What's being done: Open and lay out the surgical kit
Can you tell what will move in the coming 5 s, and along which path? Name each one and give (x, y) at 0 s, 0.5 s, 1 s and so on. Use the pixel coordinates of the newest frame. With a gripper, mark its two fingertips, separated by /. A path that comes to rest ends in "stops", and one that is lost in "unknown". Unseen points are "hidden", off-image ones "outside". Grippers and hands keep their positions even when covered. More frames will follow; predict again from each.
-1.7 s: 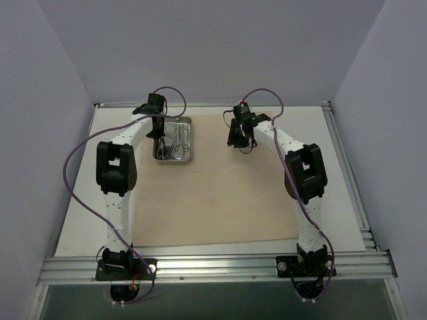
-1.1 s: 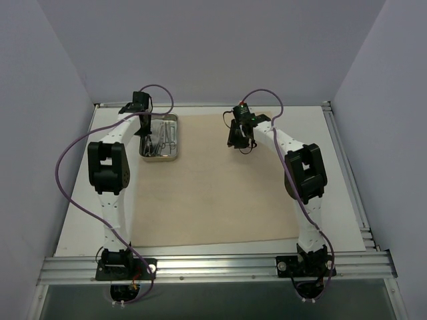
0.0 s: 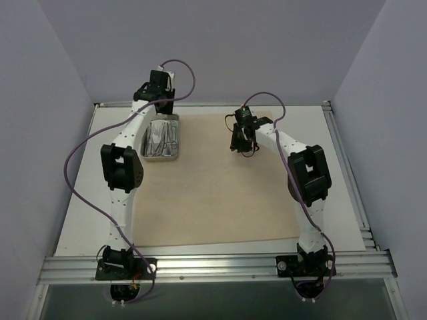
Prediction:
short steel tweezers: (169, 134) (169, 134) (169, 134) (169, 134) (168, 131) (166, 124) (173, 119) (182, 115) (187, 112) (190, 116) (197, 120)
robot's left gripper: (160, 111)/(168, 112) (165, 129)/(173, 130) (167, 128)/(172, 129) (169, 128)/(170, 128) (171, 126)/(172, 126) (167, 118)/(168, 117) (173, 95)/(174, 95) (186, 104)/(186, 103) (188, 106)/(189, 105) (190, 110)/(191, 110) (189, 111)/(194, 109)
robot's right gripper: (232, 150)/(238, 151) (234, 151)/(240, 152) (236, 152)/(242, 153) (237, 153)/(243, 154) (238, 153)/(243, 154) (234, 146)/(242, 147) (187, 116)/(197, 117) (184, 116)/(191, 118) (186, 117)/(189, 117) (187, 119)/(191, 120) (190, 120)/(192, 121)

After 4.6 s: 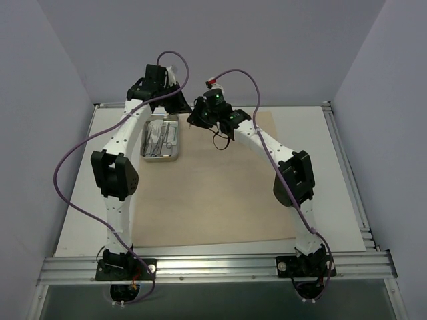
short steel tweezers: (191, 117) (209, 129) (241, 159) (248, 178) stops
robot's left gripper: (191, 111)/(191, 110) (184, 114)/(200, 108) (169, 111)/(187, 107) (168, 111)/(186, 107) (168, 111)/(186, 107) (168, 111)/(186, 107) (157, 116)/(167, 116) (149, 127)/(156, 127) (149, 137)/(153, 138) stops
robot's right gripper: (187, 120)/(191, 121) (196, 125)/(198, 125) (245, 169)/(248, 169) (249, 184)/(251, 183) (248, 183)/(252, 183) (239, 169)/(249, 168) (247, 148)/(257, 149) (248, 165)/(257, 166) stops

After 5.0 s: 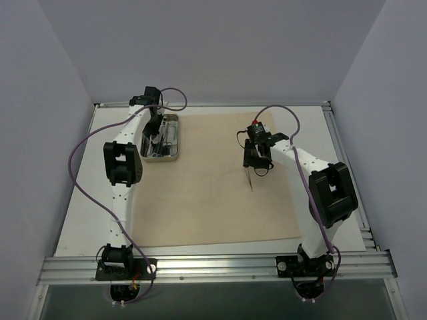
long steel tweezers: (151, 139) (149, 139) (149, 139) (149, 139) (149, 138) (150, 135) (160, 121) (175, 106) (190, 96) (192, 96) (195, 99)
robot's left gripper: (150, 138)/(153, 139) (147, 139)/(150, 140) (148, 142)/(150, 143) (148, 144)/(149, 144) (150, 141)/(150, 141) (151, 138)/(151, 138) (158, 128)/(158, 128) (176, 96)/(176, 96) (190, 93)/(190, 93) stops
robot's right gripper: (247, 166)/(255, 167) (247, 166)/(255, 167) (247, 166)/(255, 167) (247, 166)/(255, 167) (247, 166)/(255, 167) (247, 166)/(255, 166) (244, 157)/(253, 158) (207, 108)/(225, 108) (183, 109)/(192, 106) (187, 108)/(190, 107) (189, 106)/(190, 106)

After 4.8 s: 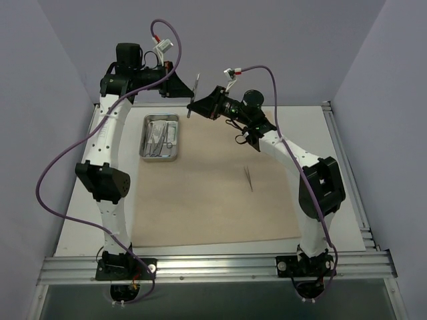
long steel tweezers: (193, 95) (197, 104) (246, 153) (253, 167) (255, 174) (258, 180) (257, 180) (256, 178) (255, 175) stops
robot's left gripper: (194, 94)/(194, 94) (188, 93)/(197, 95) (172, 97)/(188, 99) (169, 100)/(186, 102) stops
robot's right gripper: (188, 106)/(189, 106) (195, 113)/(196, 113) (243, 154)/(245, 155) (257, 182)/(259, 182) (258, 188)/(261, 188) (257, 188)/(262, 187) (255, 182)/(259, 181) (255, 181)/(258, 181) (255, 177)/(257, 177) stops

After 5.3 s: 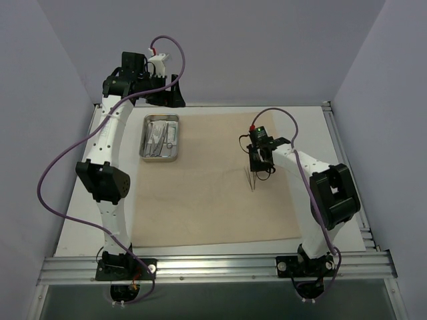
robot's right gripper: (253, 170)/(257, 170) (254, 176)/(258, 176) (254, 182)/(258, 182) (253, 183)/(256, 183) (252, 182)/(257, 182) (252, 180)/(256, 181) (253, 176)/(256, 176) (259, 179)/(261, 179) (257, 181)/(259, 181) (256, 181)/(261, 181) (256, 170)/(261, 171)

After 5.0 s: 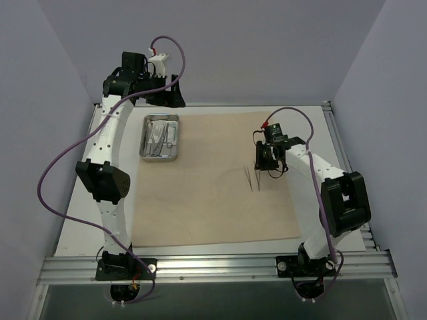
robot's right gripper: (255, 169)/(261, 170) (245, 176)/(251, 176) (245, 180)/(251, 180) (246, 179)/(250, 179) stops

